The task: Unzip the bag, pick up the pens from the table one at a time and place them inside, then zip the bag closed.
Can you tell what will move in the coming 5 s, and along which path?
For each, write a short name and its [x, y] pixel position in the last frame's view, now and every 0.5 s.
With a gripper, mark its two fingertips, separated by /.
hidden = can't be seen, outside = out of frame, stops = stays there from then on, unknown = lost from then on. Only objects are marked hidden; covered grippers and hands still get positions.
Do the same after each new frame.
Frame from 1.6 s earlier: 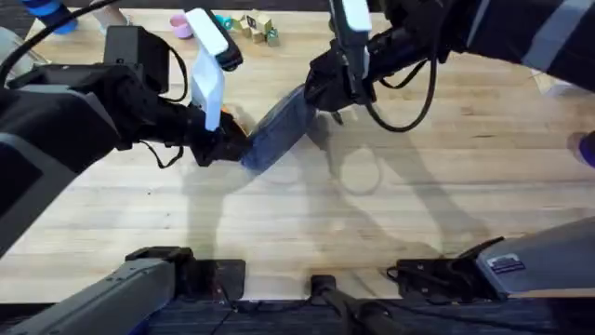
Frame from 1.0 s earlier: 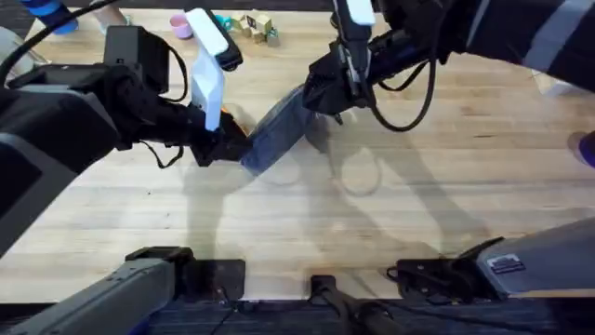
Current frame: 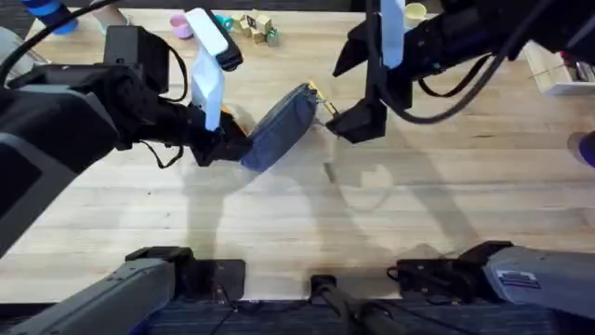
robot's right gripper: [324, 121]/[332, 73] [315, 108]/[334, 71] [314, 108]/[336, 74] [313, 105]/[335, 71] [316, 105]/[339, 73] [305, 110]/[328, 85] [300, 106]/[325, 87] [304, 101]/[318, 91] [308, 95]/[309, 95] stops

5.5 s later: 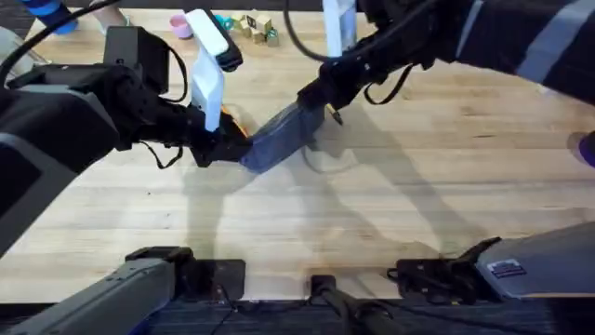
robot's left gripper: [252, 143]/[252, 143] [251, 143]/[252, 143] [251, 143]/[251, 143] [251, 142]/[251, 142] [251, 141]/[252, 143] [242, 124]/[263, 157] [233, 117]/[258, 156] [226, 118]/[254, 165] stops
robot's right gripper: [299, 101]/[299, 100] [274, 121]/[274, 121] [253, 133]/[253, 133] [242, 139]/[255, 118] [282, 100]/[310, 63] [289, 101]/[317, 63] [291, 85]/[315, 36] [293, 57]/[293, 56] [292, 78]/[292, 78] [289, 101]/[289, 101] [280, 119]/[280, 119]

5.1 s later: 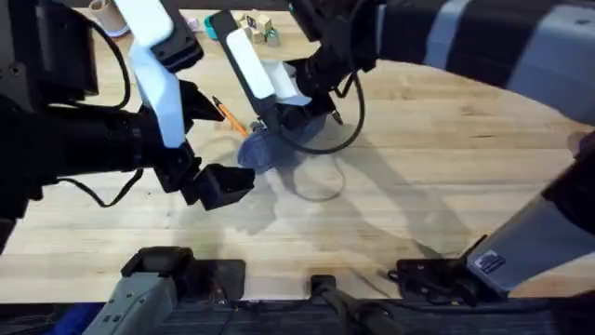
yellow pen with black tip: [326, 103] [328, 103] [326, 103] [326, 103] [326, 103] [326, 103] [326, 103] [326, 103] [326, 103] [329, 103] [341, 101]
robot's right gripper: [278, 120]/[278, 120] [287, 145]/[267, 109] [293, 150]/[272, 113] [293, 100]/[296, 48] [327, 60]/[353, 28] [326, 56]/[357, 31] [313, 54]/[347, 46] [319, 77]/[352, 68] [315, 90]/[345, 77] [320, 91]/[338, 83] [332, 86]/[333, 86]

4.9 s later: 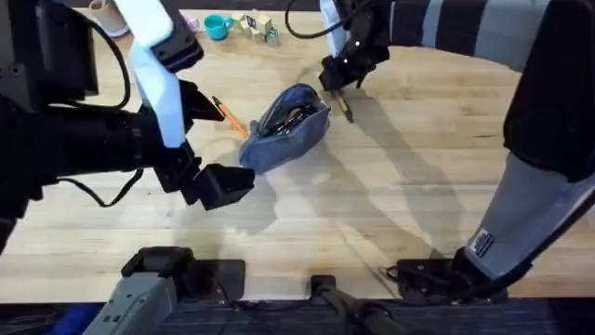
yellow pen with black tip: [340, 100] [345, 104] [359, 76] [336, 91] [315, 101] [303, 105] [295, 111] [286, 118] stops
robot's left gripper: [225, 119]/[254, 166] [225, 119]/[254, 166] [225, 119]/[254, 166] [225, 119]/[254, 166] [225, 119]/[254, 166] [225, 119]/[254, 166] [225, 119]/[254, 166] [225, 119]/[254, 166] [225, 119]/[254, 166] [212, 90]/[251, 131] [189, 102]/[238, 106]
robot's right gripper: [332, 86]/[333, 86] [336, 88]/[336, 88] [348, 48]/[348, 48] [324, 88]/[324, 88] [300, 104]/[300, 104] [292, 111]/[292, 111] [280, 122]/[280, 122] [287, 146]/[256, 112] [286, 146]/[259, 107] [297, 114]/[284, 58] [306, 88]/[310, 19]

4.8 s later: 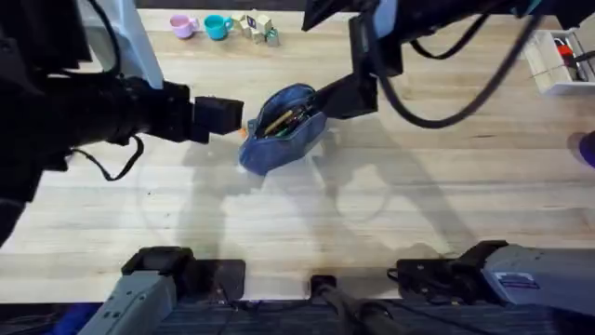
orange pen: [231, 116] [231, 116] [231, 116] [231, 116] [231, 116] [231, 116] [229, 120] [228, 124] [223, 111] [243, 61] [287, 56]
robot's left gripper: [180, 96]/[231, 107] [188, 94]/[231, 77] [199, 119]/[230, 88] [208, 119]/[235, 88] [218, 126]/[247, 99] [216, 131]/[246, 107] [219, 127]/[230, 119] [226, 120]/[226, 120] [222, 115]/[222, 114] [226, 47]/[226, 47] [292, 48]/[293, 48]
robot's right gripper: [305, 96]/[301, 30] [306, 87]/[316, 20] [306, 87]/[317, 21] [306, 87]/[317, 21] [305, 86]/[317, 20] [302, 85]/[314, 21] [302, 85]/[314, 21] [302, 85]/[314, 21] [310, 101]/[319, 41] [336, 129]/[346, 65] [361, 148]/[377, 87]

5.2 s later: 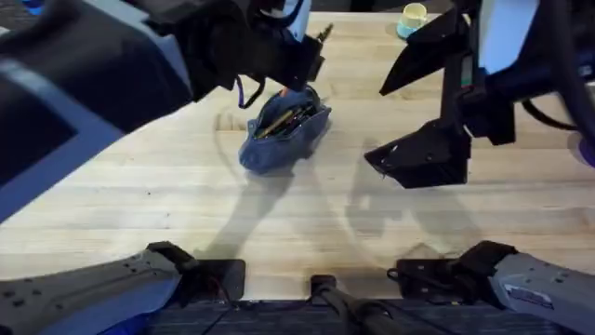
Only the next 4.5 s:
orange pen: [307, 60] [303, 112] [295, 115] stops
robot's left gripper: [307, 62]/[307, 62] [305, 111]/[305, 111] [289, 120]/[292, 123] [277, 93]/[314, 115] [254, 57]/[304, 85] [171, 58]/[239, 90] [146, 71]/[214, 109] [160, 86]/[217, 130] [173, 108]/[220, 150] [180, 102]/[216, 132]
robot's right gripper: [363, 151]/[378, 90] [363, 149]/[378, 88] [358, 140]/[375, 78] [358, 140]/[375, 78] [358, 140]/[374, 78] [353, 140]/[369, 81] [352, 139]/[368, 80] [348, 138]/[364, 82] stops

